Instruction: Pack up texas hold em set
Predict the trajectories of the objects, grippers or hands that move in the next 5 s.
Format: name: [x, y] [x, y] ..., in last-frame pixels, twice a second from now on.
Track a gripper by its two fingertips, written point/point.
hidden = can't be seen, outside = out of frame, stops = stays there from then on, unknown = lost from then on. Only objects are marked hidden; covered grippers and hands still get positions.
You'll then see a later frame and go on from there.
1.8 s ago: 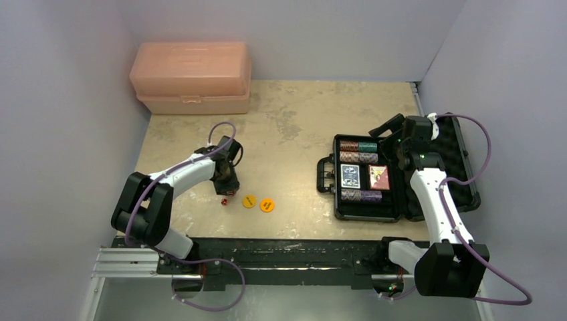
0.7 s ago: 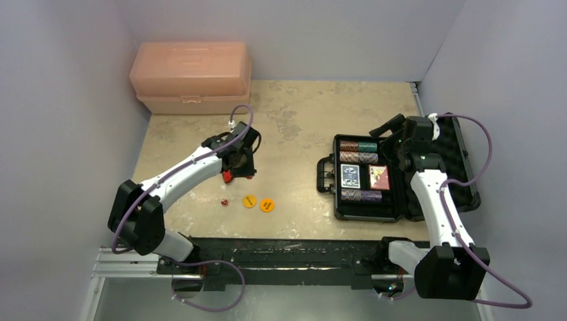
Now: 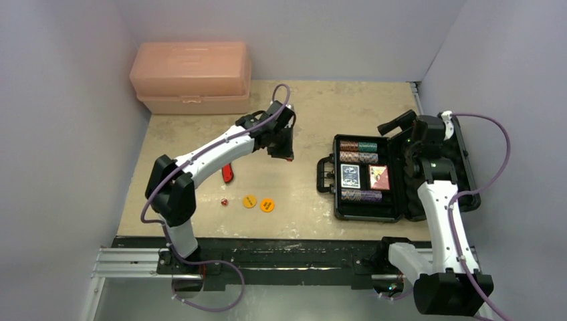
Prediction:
red die: [290, 159] [322, 156] [347, 157] [363, 162] [363, 165] stops
robot's left gripper: [290, 158]/[293, 157] [323, 154]/[326, 154] [350, 155]/[352, 154] [366, 160]/[368, 159] [365, 164]/[367, 163] [363, 165]/[367, 164] [362, 165]/[369, 163] [335, 148]/[356, 147] [266, 160]/[289, 160] [220, 181]/[242, 176] [209, 195]/[227, 188]
robot's right gripper: [381, 127]/[394, 147] [393, 119]/[406, 141] [394, 123]/[407, 145] [393, 123]/[407, 146] [393, 124]/[407, 146] [393, 125]/[408, 147] [391, 126]/[405, 147] [391, 126]/[406, 147] [382, 120]/[397, 141] [371, 111]/[383, 132] [359, 116]/[372, 136]

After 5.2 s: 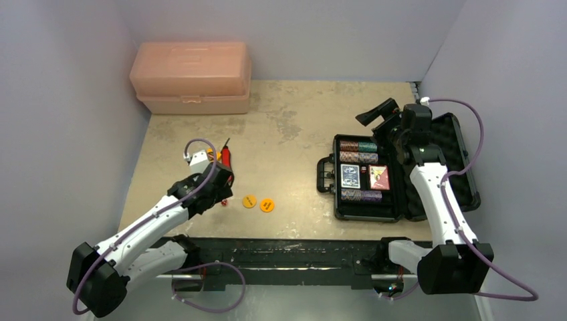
robot's left gripper: [207, 197]/[224, 190] [215, 197]/[225, 192] [221, 200]/[227, 197] [221, 201]/[228, 198] [223, 203]/[227, 200] [224, 202]/[228, 201] [225, 193]/[229, 191] [241, 178]/[245, 178] [269, 178]/[273, 178] [302, 175]/[305, 176] [320, 174]/[324, 175]
robot's right gripper: [358, 117]/[371, 137] [356, 119]/[370, 138] [356, 121]/[371, 139] [355, 124]/[370, 142] [355, 125]/[370, 143] [356, 125]/[371, 143] [359, 122]/[374, 140] [366, 124]/[382, 142] [377, 123]/[393, 141] [393, 112]/[408, 134] [400, 115]/[413, 139]

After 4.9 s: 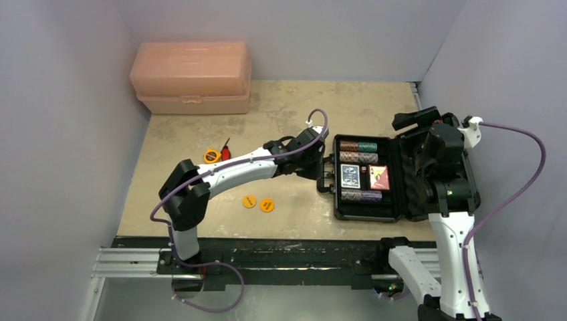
robot's left gripper: [317, 175]/[320, 176] [331, 173]/[334, 174] [344, 171]/[348, 172] [357, 172]/[360, 173] [365, 173]/[369, 173] [366, 175]/[369, 175] [366, 174]/[369, 174] [362, 172]/[372, 174] [360, 173]/[370, 174] [345, 162]/[361, 168] [290, 145]/[312, 154]
robot's right gripper: [399, 115]/[411, 139] [404, 114]/[417, 139] [408, 116]/[424, 140] [407, 117]/[424, 140] [404, 120]/[422, 142] [402, 120]/[421, 142] [402, 120]/[420, 142] [402, 120]/[420, 142] [402, 120]/[420, 142] [399, 119]/[418, 139] [379, 113]/[400, 126]

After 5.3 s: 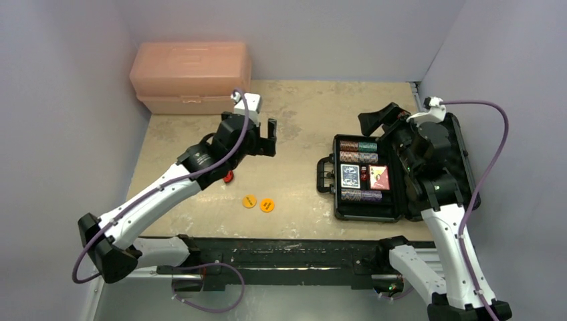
robot's left gripper: [246, 133]/[274, 137] [192, 134]/[224, 135] [184, 138]/[215, 136] [161, 141]/[193, 134] [154, 144]/[187, 135] stops
robot's right gripper: [362, 114]/[383, 124] [342, 119]/[362, 125] [295, 145]/[318, 146] [267, 164]/[291, 160] [251, 177]/[275, 171] [244, 182]/[269, 175] [254, 202]/[276, 192] [258, 207]/[277, 198] [260, 207]/[275, 199] stops

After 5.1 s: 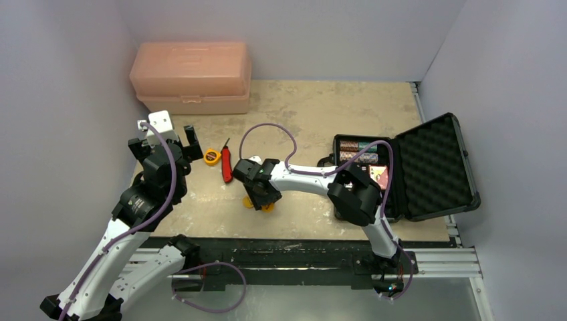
orange blind button: [268, 206] [270, 206] [273, 206] [276, 207] [281, 206] [286, 202] [302, 182] [326, 173] [345, 172] [351, 173] [351, 174]
robot's right gripper: [261, 207]/[272, 202] [262, 207]/[272, 202] [265, 207]/[276, 202] [270, 207]/[282, 202] [277, 207]/[288, 202] [279, 203]/[290, 198] [294, 179]/[306, 176] [322, 170]/[334, 169] [341, 170]/[354, 171] stops

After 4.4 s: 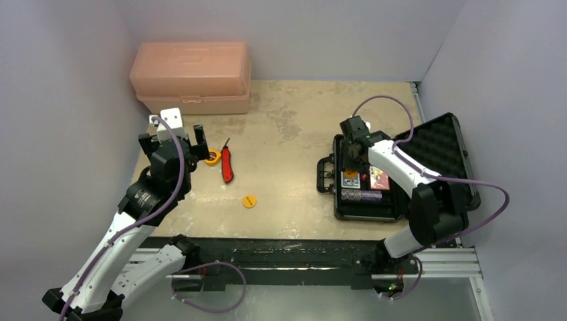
robot's left gripper: [165, 142]/[197, 137] [166, 142]/[198, 137] [166, 142]/[198, 137] [166, 142]/[198, 137] [168, 142]/[200, 137] [178, 148]/[209, 146] [181, 179]/[211, 173] [199, 201]/[225, 194] [204, 208]/[230, 201] [210, 210]/[235, 203] [213, 210]/[237, 203]
robot's right gripper: [345, 170]/[357, 171] [345, 172]/[357, 173] [345, 173]/[357, 174] [342, 173]/[363, 175] [344, 163]/[369, 167] [347, 153]/[373, 159] [343, 150]/[368, 156] [340, 155]/[365, 160] stops

